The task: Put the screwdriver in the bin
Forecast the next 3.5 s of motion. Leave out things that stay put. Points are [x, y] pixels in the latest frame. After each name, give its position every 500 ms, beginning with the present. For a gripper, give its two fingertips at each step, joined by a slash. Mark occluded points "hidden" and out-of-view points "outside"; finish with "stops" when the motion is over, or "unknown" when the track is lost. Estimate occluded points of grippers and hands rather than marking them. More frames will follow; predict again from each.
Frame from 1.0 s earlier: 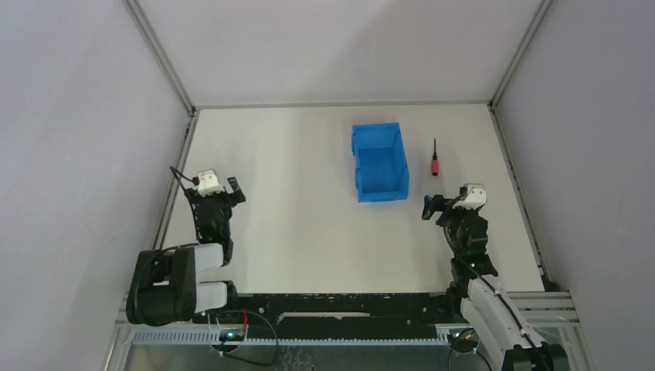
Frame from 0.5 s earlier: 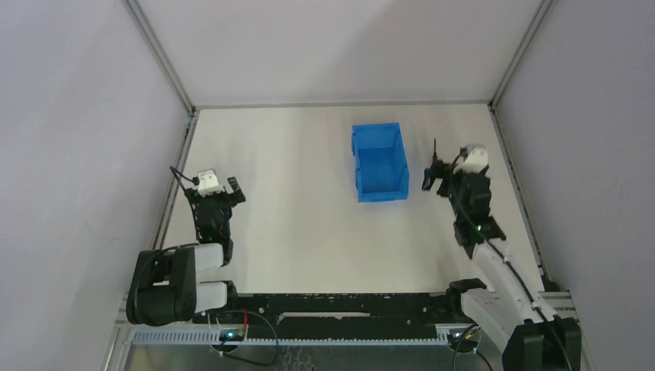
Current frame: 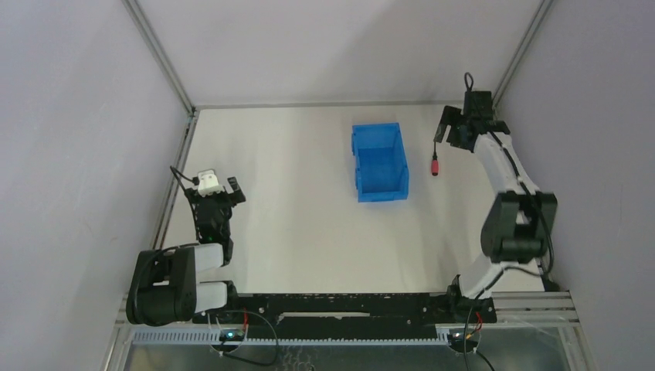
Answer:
red-handled screwdriver: [435, 159] [435, 159] [443, 153] [407, 140] [378, 163] [374, 171] stops
right gripper: [436, 141]/[453, 146] [429, 162]/[446, 166] [440, 157]/[447, 159] [405, 145]/[412, 146] [375, 168]/[383, 168] [370, 172]/[378, 172] [398, 140]/[416, 144] [451, 147]/[469, 152]

